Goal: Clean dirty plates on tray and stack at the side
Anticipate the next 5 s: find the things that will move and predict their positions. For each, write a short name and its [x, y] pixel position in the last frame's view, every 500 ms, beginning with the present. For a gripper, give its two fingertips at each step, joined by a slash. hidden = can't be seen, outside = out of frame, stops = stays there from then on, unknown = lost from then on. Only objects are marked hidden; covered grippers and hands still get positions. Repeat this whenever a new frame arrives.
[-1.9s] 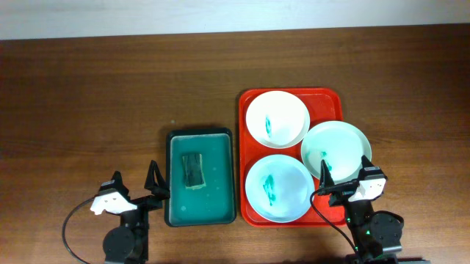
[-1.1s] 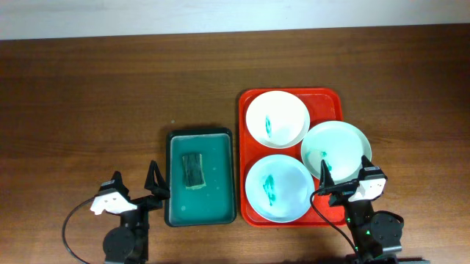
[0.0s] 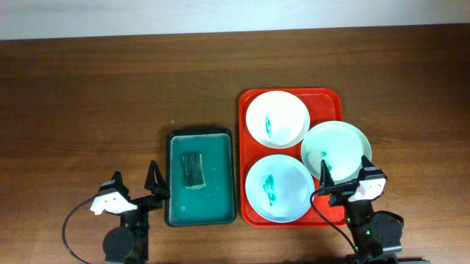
green sponge: [194, 171] [194, 171] [194, 171] [195, 172] [196, 173] [199, 174] [202, 175] [205, 180] [237, 181] [269, 182] [268, 175]
robot's left gripper: [120, 172]/[153, 163] [138, 164]/[170, 165] [141, 148]/[178, 143] [186, 172]/[204, 171] [199, 181]/[199, 181] [190, 161]/[199, 161] [188, 166]/[207, 166] [200, 173]/[200, 173] [245, 155]/[245, 155] [268, 178]/[268, 178] [279, 186]/[279, 186]
robot's right gripper: [324, 161]/[361, 157] [309, 167]/[342, 155] [316, 161]/[352, 156] [314, 168]/[335, 170] [315, 176]/[335, 179] [314, 176]/[335, 179] [321, 181]/[348, 187] [309, 186]/[330, 190] [306, 188]/[307, 188] stops

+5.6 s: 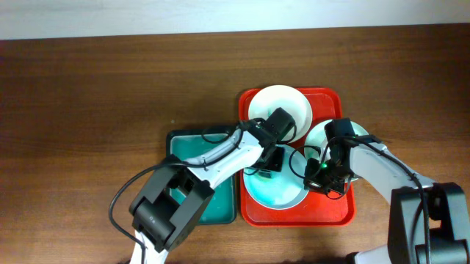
light blue plate: [276, 177] [276, 177] [276, 178] [255, 176] [217, 159] [215, 153] [216, 151] [228, 151] [392, 137] [411, 145] [409, 151]
green sponge: [267, 167] [251, 181] [199, 169] [201, 175] hidden [201, 175] stops
robot's left gripper: [268, 166]/[268, 166] [264, 184]/[264, 184] [200, 167]/[200, 167] [170, 150]/[198, 143] [136, 148]/[173, 136] [128, 148]/[166, 135] stops
robot's right gripper: [306, 188]/[307, 188] [306, 188]/[306, 188] [306, 188]/[307, 188] [316, 164]/[316, 164] [255, 145]/[255, 145] [250, 149]/[250, 149] [251, 148]/[251, 148] [262, 149]/[263, 149] [440, 156]/[440, 156] [417, 167]/[425, 181] [370, 144]/[387, 150]

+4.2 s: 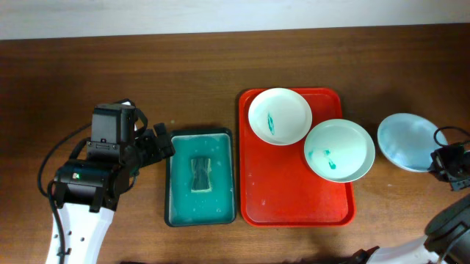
light blue plate: [413, 142] [410, 148] [408, 153] stops
pale green plate: [339, 150] [340, 147] [340, 145] [295, 174] [289, 178] [289, 178] [289, 178] [289, 178] [288, 177] [288, 173] [288, 171]
green sponge: [201, 175] [201, 175] [201, 175] [201, 175] [201, 175] [201, 177] [202, 179] [201, 182] [219, 182] [262, 178] [278, 171]
robot's left gripper: [129, 148]/[167, 135] [129, 148]/[167, 135] [129, 148]/[167, 135] [129, 148]/[167, 135] [177, 170]/[203, 166] [203, 188]/[205, 188] [203, 167]/[203, 167] [194, 168]/[208, 167] [203, 154]/[203, 154] [265, 151]/[265, 151] [266, 161]/[266, 161]
robot's right gripper: [431, 170]/[431, 170] [398, 142]/[410, 153] [370, 158]/[370, 158] [321, 186]/[321, 187] [327, 153]/[339, 155] [328, 156]/[338, 158] [329, 156]/[338, 158] [330, 166]/[339, 168] [334, 166]/[346, 170] [318, 178]/[318, 178] [317, 181]/[317, 181]

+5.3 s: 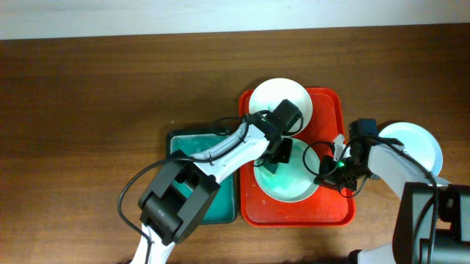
pale green plate: [287, 170] [286, 174] [288, 172] [290, 173] [292, 173] [244, 177] [219, 151] [215, 139] [216, 137] [388, 134] [413, 149]
green sponge: [270, 164] [279, 178] [259, 170] [234, 174] [208, 179] [198, 180] stops
robot's left gripper: [276, 157]/[276, 157] [270, 178]/[270, 178] [293, 166]/[293, 166] [259, 157]/[259, 157] [195, 176]/[201, 176] [143, 148]/[182, 136] [139, 152]/[178, 140] stops
robot's right gripper: [316, 183]/[316, 183] [316, 184]/[316, 184] [316, 184]/[316, 184] [316, 184]/[316, 184] [316, 184]/[316, 184] [289, 161]/[289, 161] [256, 138]/[257, 138] [249, 136]/[249, 136] [249, 135]/[249, 135] [417, 139]/[417, 139] [398, 124]/[408, 136]

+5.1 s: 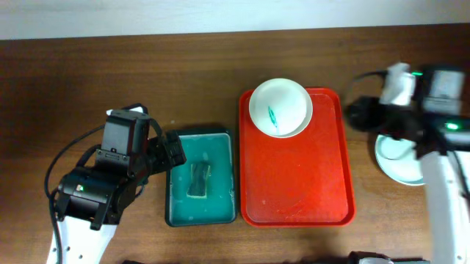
white plate: [281, 108] [279, 117] [289, 167] [292, 171] [293, 172] [293, 172] [290, 170] [285, 166] [283, 166] [281, 170] [283, 171]
green sponge: [198, 180] [198, 180] [198, 180] [197, 183] [196, 187] [195, 194] [231, 183] [277, 163] [268, 161] [250, 171] [208, 178]
robot's left gripper: [139, 152]/[178, 140] [139, 152]/[178, 140] [140, 152]/[179, 140] [190, 185]/[202, 185] [191, 169]/[209, 168] [188, 184]/[200, 185] [215, 135]/[215, 135] [289, 162]/[289, 162] [291, 161]/[291, 161] [255, 163]/[255, 163] [197, 173]/[200, 173]
robot's right gripper: [354, 110]/[370, 115] [308, 112]/[310, 112] [322, 182]/[323, 182] [324, 165]/[335, 167] [324, 165]/[335, 167] [337, 165]/[351, 168] [322, 170]/[325, 171] [314, 176]/[314, 176] stops

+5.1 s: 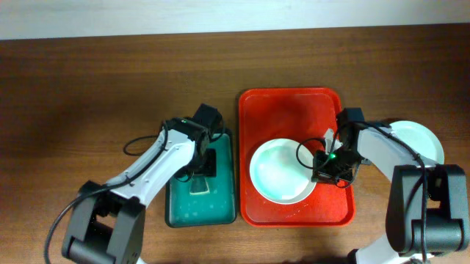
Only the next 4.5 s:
white plate: [283, 171] [230, 164] [219, 143] [241, 130] [345, 112] [408, 151] stops
robot's left gripper: [189, 174]/[207, 174] [122, 158]/[164, 147] [121, 158]/[164, 147] [121, 158]/[164, 147] [121, 158]/[164, 147] [122, 158]/[164, 147] [121, 158]/[164, 147] [121, 158]/[164, 147] [115, 165]/[159, 153] [114, 166]/[151, 161]
robot's right gripper: [313, 180]/[313, 180] [258, 149]/[258, 148] [252, 142]/[252, 142] [254, 140]/[254, 140] [416, 134]/[416, 134] [378, 116]/[395, 126] [321, 166]/[364, 139] [298, 174]/[333, 156] stops

